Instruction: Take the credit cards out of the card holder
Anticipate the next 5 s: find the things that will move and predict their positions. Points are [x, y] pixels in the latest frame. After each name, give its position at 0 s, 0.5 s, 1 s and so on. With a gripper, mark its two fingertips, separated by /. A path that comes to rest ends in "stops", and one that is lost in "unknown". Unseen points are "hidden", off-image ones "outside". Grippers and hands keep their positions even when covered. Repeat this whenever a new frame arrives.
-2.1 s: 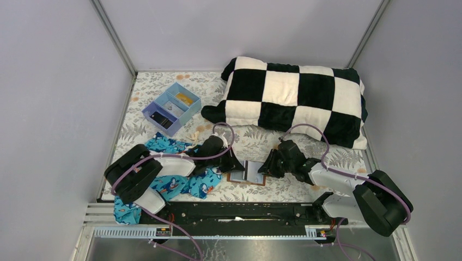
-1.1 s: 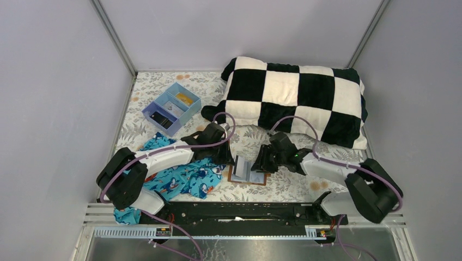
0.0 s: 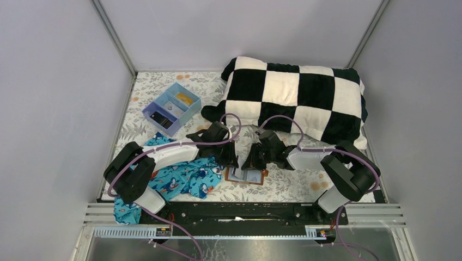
gray card with black stripe: [237, 166] [231, 150] hidden hidden [173, 107] [173, 109] hidden hidden hidden [173, 109] [173, 109]
robot's left gripper: [237, 166]/[238, 166] [232, 152]/[232, 152] [182, 105]/[182, 105] [166, 101]/[166, 101] [173, 103]/[173, 103] [173, 109]/[176, 107] [170, 110]/[183, 101] [189, 126]/[206, 117] [223, 165]/[239, 163] [228, 169]/[245, 168] [237, 169]/[252, 168]
robot's right gripper: [242, 168]/[242, 168] [243, 167]/[248, 169] [243, 155]/[254, 156] [244, 158]/[256, 158] [242, 157]/[254, 157] [243, 156]/[255, 156] [244, 156]/[256, 156] [251, 163]/[264, 164] [251, 167]/[261, 168] [254, 169]/[264, 172] [256, 172]/[266, 174]

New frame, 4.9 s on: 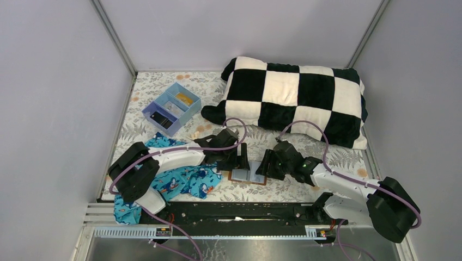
robot's left gripper: [233, 170]/[249, 169] [247, 168]/[262, 166] [240, 164]/[255, 163] [243, 168]/[256, 167] [236, 166]/[252, 164] [238, 167]/[254, 166] [248, 168]/[263, 167] [259, 169]/[273, 167] [253, 164]/[268, 162] [249, 168]/[259, 167] [248, 169]/[256, 167]
robot's right gripper: [256, 172]/[266, 175] [257, 173]/[267, 176] [261, 171]/[271, 174] [261, 171]/[268, 173] [261, 171]/[268, 172] [260, 171]/[267, 172] [261, 171]/[268, 173] [267, 171]/[274, 173] [268, 169]/[274, 170] [262, 169]/[266, 169] [261, 168]/[264, 168]

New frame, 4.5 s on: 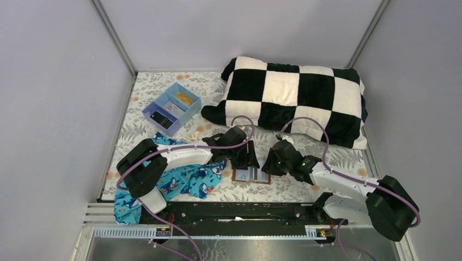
robot's left gripper: [249, 168]/[259, 167] [248, 169]/[256, 167] [250, 169]/[257, 167] [248, 170]/[254, 169] [249, 170]/[255, 169] [249, 171]/[255, 169] [247, 172]/[251, 171] [249, 172]/[251, 172] [249, 172]/[249, 172] stops

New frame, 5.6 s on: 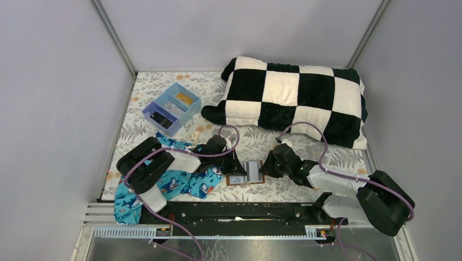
gray card with black stripe: [252, 171] [252, 171] [250, 171] [249, 171] [249, 171] [247, 170] [246, 170] [219, 146] hidden [168, 106] [171, 108]
robot's left gripper: [247, 174]/[247, 174] [246, 174]/[246, 174] [242, 173]/[242, 173] [241, 173]/[241, 173] [240, 173]/[240, 173] [239, 173]/[244, 170] [242, 172]/[242, 172] [220, 149]/[220, 149] [181, 111]/[181, 111] [171, 104]/[171, 104] [173, 107]/[173, 107]
robot's right gripper: [260, 170]/[263, 171] [260, 170]/[263, 171] [260, 170]/[262, 171] [261, 169]/[264, 169] [252, 171]/[254, 171] [249, 169]/[251, 170] [248, 169]/[251, 170] [249, 170]/[253, 171] [246, 156]/[258, 157] [246, 160]/[260, 161] [243, 161]/[257, 162]

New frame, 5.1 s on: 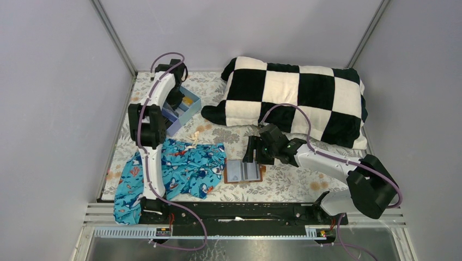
robot's left gripper: [174, 109]/[174, 109] [175, 109]/[180, 106] [182, 99]/[193, 91] [226, 159]/[237, 158] [225, 170]/[233, 169] [228, 171]/[236, 169] [232, 171]/[239, 170] [242, 165]/[249, 164] [257, 169]/[264, 168] [234, 167]/[240, 165] [230, 174]/[233, 173]
robot's right gripper: [243, 160]/[257, 161] [243, 160]/[256, 161] [244, 160]/[257, 161] [246, 165]/[255, 166] [244, 167]/[250, 168] [245, 165]/[251, 166] [245, 165]/[252, 166] [248, 165]/[255, 166] [264, 160]/[271, 161] [250, 167]/[255, 167] [243, 169]/[247, 170]

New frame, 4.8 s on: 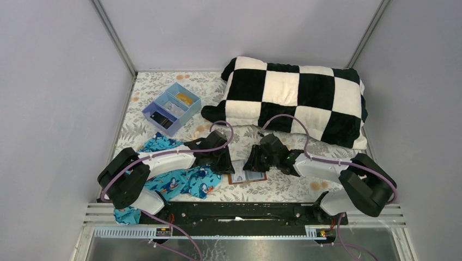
brown card holder: [247, 172] [247, 171] [247, 170] [247, 169] [248, 168] [252, 170] [254, 172] stops
robot's left gripper: [231, 173]/[234, 172] [230, 174]/[233, 174] [231, 174]/[233, 174] [232, 174]/[234, 174] [234, 175]/[234, 175] [238, 173]/[238, 173] [240, 172]/[240, 172] stops
robot's right gripper: [243, 168]/[247, 169] [242, 169]/[246, 170] [241, 168]/[244, 169] [242, 167]/[245, 168] [244, 167]/[244, 167] [251, 171]/[251, 171] [250, 172]/[254, 173] [250, 170]/[254, 172] [253, 171]/[253, 171] [257, 168]/[257, 168] [254, 171]/[258, 172]

